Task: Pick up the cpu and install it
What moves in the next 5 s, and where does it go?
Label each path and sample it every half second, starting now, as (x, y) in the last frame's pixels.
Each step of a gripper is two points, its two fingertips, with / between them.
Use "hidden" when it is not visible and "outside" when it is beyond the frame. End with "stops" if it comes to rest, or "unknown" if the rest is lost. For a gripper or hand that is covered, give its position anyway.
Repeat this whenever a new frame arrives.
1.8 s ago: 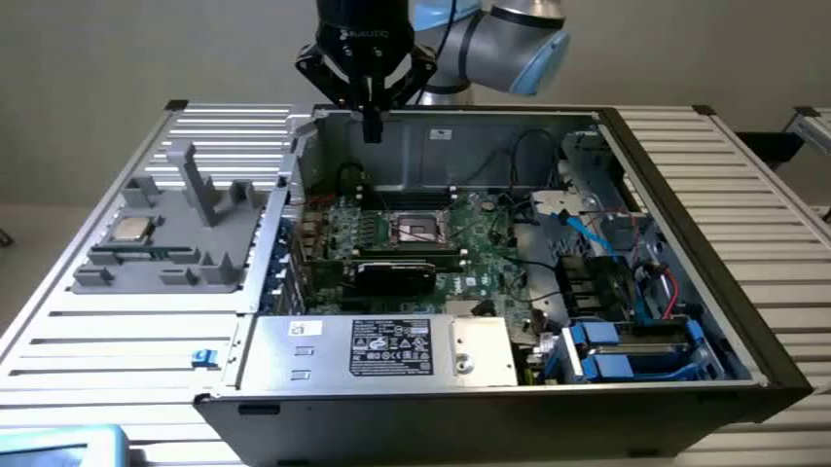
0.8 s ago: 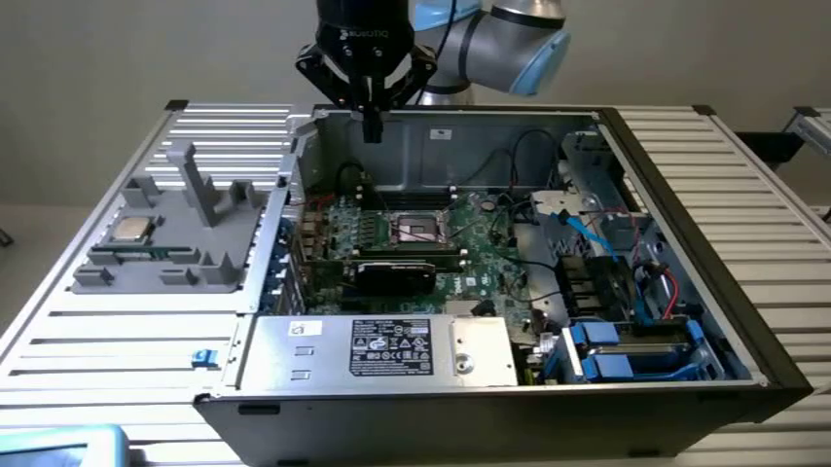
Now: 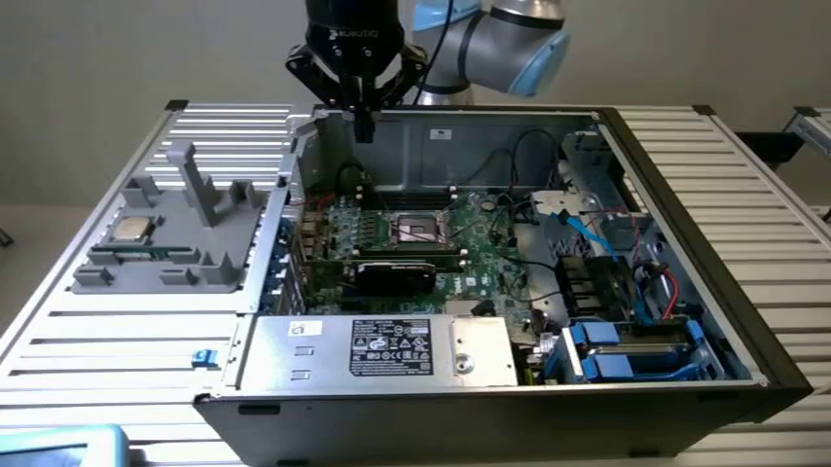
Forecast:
gripper: (368, 139)/(368, 139) (347, 139)/(346, 139) (325, 140)/(324, 139) (303, 140)/(303, 140) (281, 140)/(281, 140) (259, 140)/(259, 140) (238, 141)/(237, 141) (216, 142)/(215, 142) (194, 142)/(193, 142) (172, 142)/(171, 142) (149, 143)/(148, 143)

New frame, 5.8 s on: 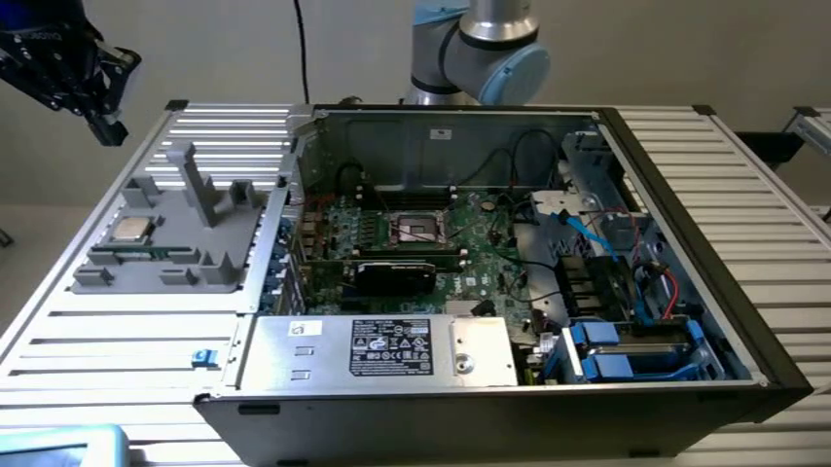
gripper: (117, 142)/(117, 142) (109, 138)/(109, 138) (91, 136)/(91, 136) (78, 133)/(77, 133) (69, 129)/(68, 129) (70, 123)/(69, 123) (67, 123)/(67, 123) (67, 123)/(67, 123) (67, 123)/(67, 123) (73, 123)/(61, 123) (82, 122)/(51, 121)

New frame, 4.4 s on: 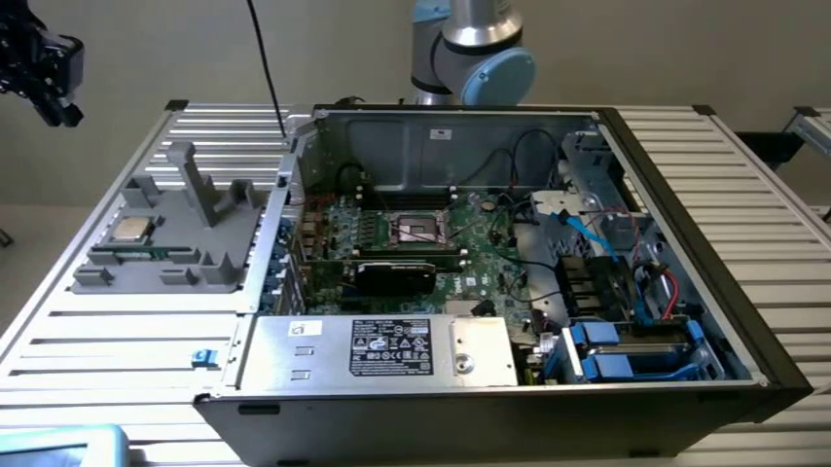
gripper: (72, 123)/(62, 123) (80, 123)/(53, 122) (85, 122)/(47, 121) (87, 122)/(42, 123) (89, 127)/(43, 128) (93, 133)/(48, 135) (97, 140)/(52, 141) (101, 146)/(57, 147) (105, 152)/(62, 153) (110, 158)/(67, 159) (116, 164)/(73, 165)

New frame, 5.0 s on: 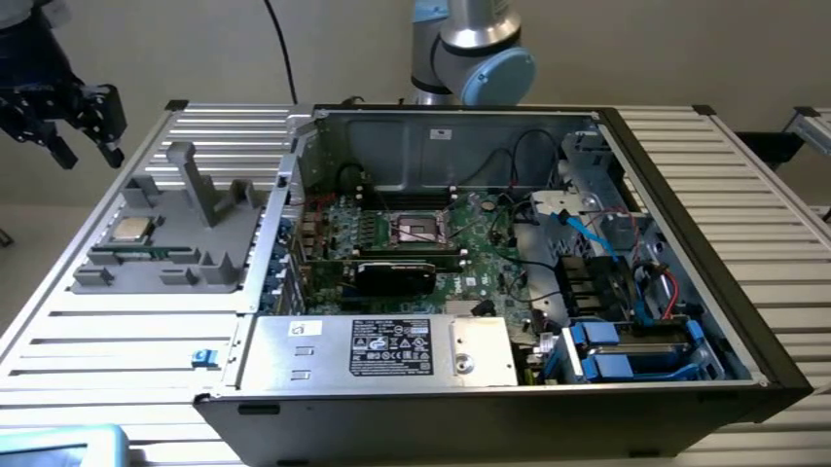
gripper: (116, 164)/(73, 165) (119, 169)/(77, 170) (122, 175)/(81, 176) (126, 180)/(85, 181) (129, 186)/(88, 187) (131, 191)/(91, 192) (134, 194)/(90, 196) (136, 199)/(91, 200) (137, 204)/(92, 205) (139, 209)/(94, 210) (141, 212)/(97, 212)

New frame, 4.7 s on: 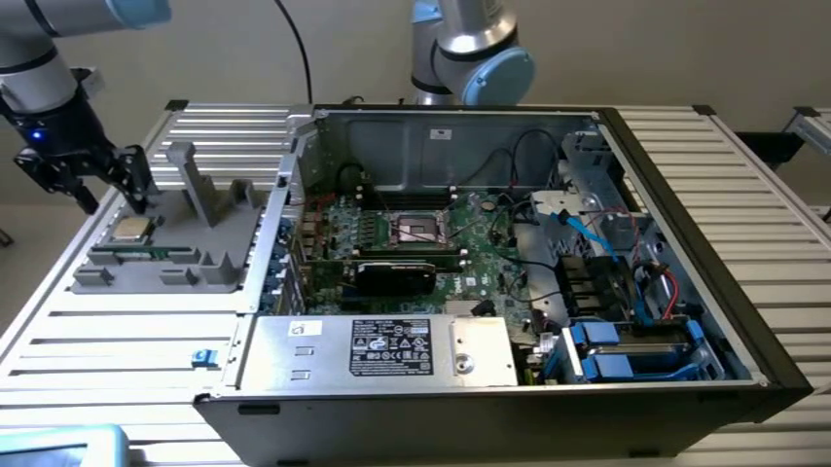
gripper: (140, 210)/(95, 211) (142, 213)/(98, 214) (143, 217)/(100, 217) (146, 221)/(104, 221) (145, 223)/(103, 223) (146, 224)/(104, 223) stops

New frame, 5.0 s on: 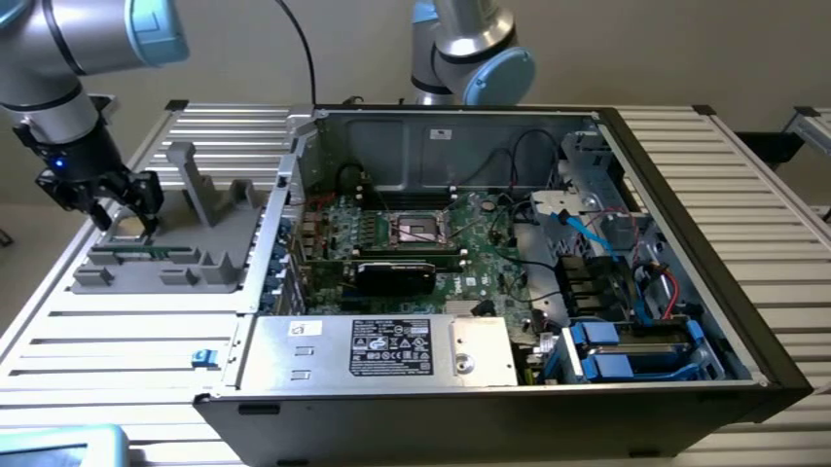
square silver CPU: (131, 228) (131, 228) (131, 228) (131, 228) (128, 223) (125, 217) (121, 211) (115, 202) (108, 189) (101, 177) (96, 164)
gripper: (150, 228)/(109, 227) (151, 228)/(109, 227) (151, 228)/(109, 227) (147, 230)/(115, 229) (147, 230)/(116, 229) (144, 225)/(112, 224) (139, 217)/(107, 216) (133, 206)/(100, 204) (126, 194)/(92, 192) (121, 181)/(86, 179) (116, 167)/(80, 165)

